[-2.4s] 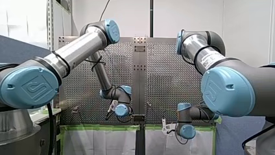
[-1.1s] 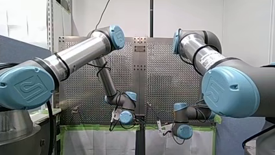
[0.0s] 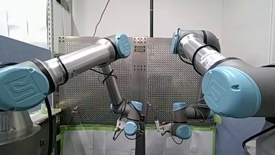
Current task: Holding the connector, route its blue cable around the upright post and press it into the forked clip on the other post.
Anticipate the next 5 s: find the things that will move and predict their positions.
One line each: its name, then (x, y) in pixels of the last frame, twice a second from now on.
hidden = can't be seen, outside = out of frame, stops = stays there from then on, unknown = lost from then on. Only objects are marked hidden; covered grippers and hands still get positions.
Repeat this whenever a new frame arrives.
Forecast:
robot's left gripper: (138, 127) (138, 129) (142, 123) (140, 122) (142, 119) (139, 120) (138, 122) (139, 124) (138, 124) (136, 122) (137, 121)
robot's right gripper: (166, 126) (170, 125) (165, 126) (163, 126) (159, 126) (161, 125) (160, 125) (159, 125) (159, 126) (160, 125) (162, 124)

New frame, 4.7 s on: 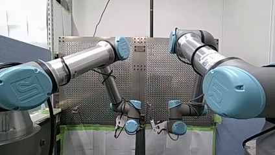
thin blue cable with connector: (119, 110) (120, 109) (120, 109) (120, 108) (121, 107) (121, 106) (121, 105) stops
robot's left gripper: (136, 122) (137, 121) (137, 120) (139, 115) (140, 111) (140, 107) (142, 105) (142, 106) (143, 105) (140, 108) (139, 107)
robot's right gripper: (161, 125) (162, 123) (162, 122) (163, 118) (164, 116) (165, 111) (165, 110) (164, 108) (166, 107) (167, 110) (167, 109)

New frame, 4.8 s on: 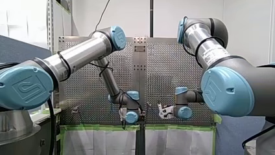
thin blue cable with connector: (123, 104) (123, 104) (124, 103) (125, 103) (125, 103) (126, 102) (126, 102) stops
robot's left gripper: (139, 108) (138, 107) (138, 107) (138, 109) (136, 114) (138, 111) (140, 111) (141, 108) (141, 107) (139, 104) (136, 104)
robot's right gripper: (167, 109) (168, 108) (170, 106) (172, 107) (174, 106) (174, 101) (175, 101) stops

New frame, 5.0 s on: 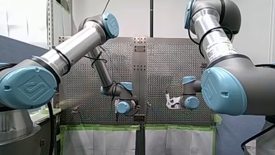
robot's left gripper: (137, 103) (137, 106) (135, 105) (134, 103) (134, 104) (137, 110) (144, 108) (148, 108) (148, 108) (148, 108) (145, 104)

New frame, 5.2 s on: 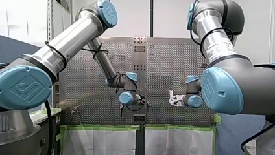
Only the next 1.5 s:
robot's left gripper: (144, 101) (136, 95) (131, 89) (126, 85)

